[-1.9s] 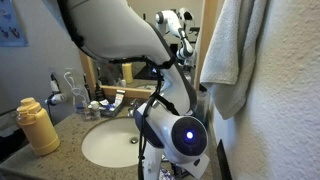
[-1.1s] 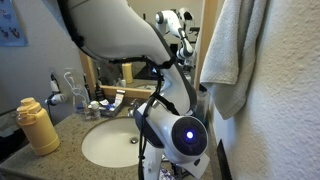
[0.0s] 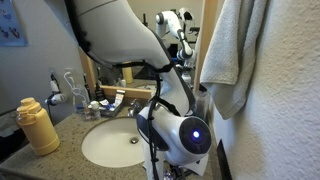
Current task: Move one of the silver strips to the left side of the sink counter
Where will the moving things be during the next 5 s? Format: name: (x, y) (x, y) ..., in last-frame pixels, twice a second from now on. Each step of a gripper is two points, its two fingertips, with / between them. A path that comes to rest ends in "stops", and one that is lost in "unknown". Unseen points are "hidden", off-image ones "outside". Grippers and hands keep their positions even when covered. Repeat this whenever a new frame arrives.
gripper: (172, 170)/(166, 147) (168, 167)/(160, 145) (162, 166)/(155, 146) (162, 166)/(155, 145) (162, 163)/(155, 143) (162, 162)/(155, 142) (162, 161)/(157, 146) (160, 157)/(159, 155) (160, 158)/(160, 157) (162, 158)/(162, 158) (168, 159)/(168, 159)

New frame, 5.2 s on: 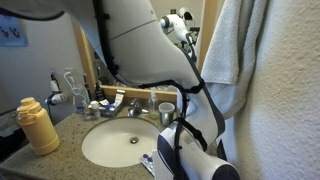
gripper: (170, 159)/(170, 159) (175, 159)/(175, 159) (178, 166)/(176, 152) (179, 170)/(176, 147) (180, 163)/(179, 141) (180, 158)/(180, 144) (180, 161)/(182, 143) (180, 160)/(183, 143) (181, 159)/(185, 143) (180, 159)/(185, 144) (182, 157)/(185, 148)

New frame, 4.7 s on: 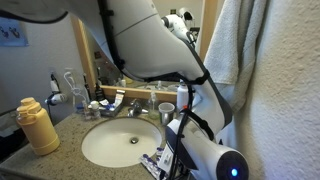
silver and purple blister strip: hidden hidden hidden hidden (174, 164) (176, 157) (176, 137) (165, 126) (149, 126) (134, 128) (120, 124)
gripper: (180, 160)/(185, 145) (183, 155)/(184, 151) (184, 154)/(184, 153) (184, 153)/(184, 152) (183, 148)/(183, 148) (180, 140)/(180, 140) (175, 122)/(175, 122) (161, 113)/(161, 112) (141, 116)/(141, 116) (127, 119)/(127, 118) (112, 118)/(112, 118)

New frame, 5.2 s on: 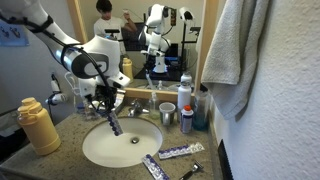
silver and purple blister strip: (114, 123) (112, 121) (109, 119) (104, 116) (87, 112) (77, 113) (74, 117) (73, 119) (78, 120) (81, 120) (82, 120)
gripper: (109, 113)/(108, 113) (108, 110)/(108, 110) (108, 111)/(108, 110) (98, 106)/(98, 106) (79, 100)/(79, 99) (71, 101)/(71, 101) (69, 105)/(69, 104) (66, 107)/(66, 107) (71, 110)/(71, 110) (70, 111)/(69, 111) (73, 114)/(73, 114)

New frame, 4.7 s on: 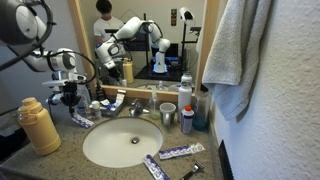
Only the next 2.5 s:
gripper: (72, 112)/(71, 112) (74, 115)/(74, 115) (75, 115)/(72, 115) (79, 113)/(69, 113) (77, 108)/(65, 108) (73, 99)/(60, 98)

